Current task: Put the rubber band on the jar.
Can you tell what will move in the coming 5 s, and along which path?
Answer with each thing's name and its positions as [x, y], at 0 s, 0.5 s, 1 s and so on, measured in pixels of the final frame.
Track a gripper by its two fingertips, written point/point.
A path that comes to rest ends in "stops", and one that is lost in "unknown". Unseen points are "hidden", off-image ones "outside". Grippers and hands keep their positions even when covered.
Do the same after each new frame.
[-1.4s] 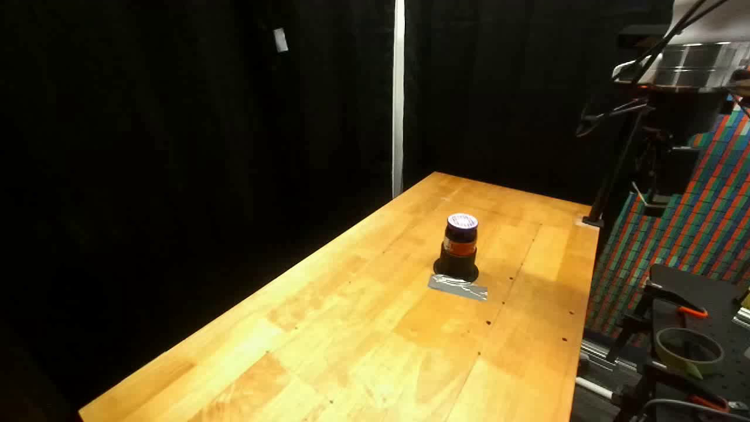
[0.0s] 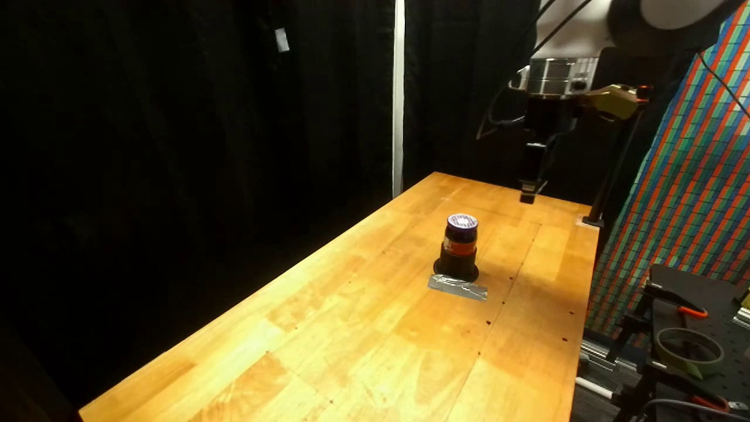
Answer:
thin rubber band: [533, 190] [472, 205] [448, 216] [454, 219] [452, 224] [452, 224] [466, 225] [471, 234] [472, 236] [470, 236] [465, 234]
gripper: [538, 185]/[527, 201] [475, 202]/[458, 216] [454, 215]/[435, 228] [464, 217]/[447, 230] [464, 222]/[447, 235] [462, 224]/[445, 237] [477, 222]/[463, 235] [486, 232]/[473, 245] [492, 242]/[483, 251] [490, 249]/[488, 251] [483, 247]/[479, 249]

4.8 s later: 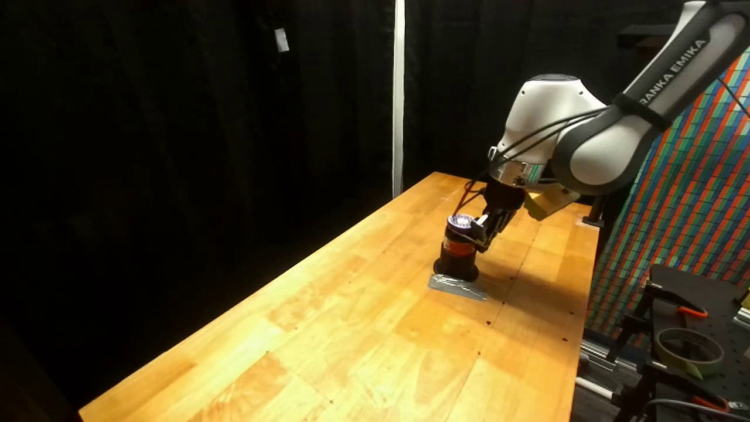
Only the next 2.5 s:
gripper: [482, 249]/[478, 251] [481, 228]/[477, 230] [473, 214]/[469, 216] [478, 218]/[475, 219] [477, 218]/[474, 219] [472, 215]/[467, 216]

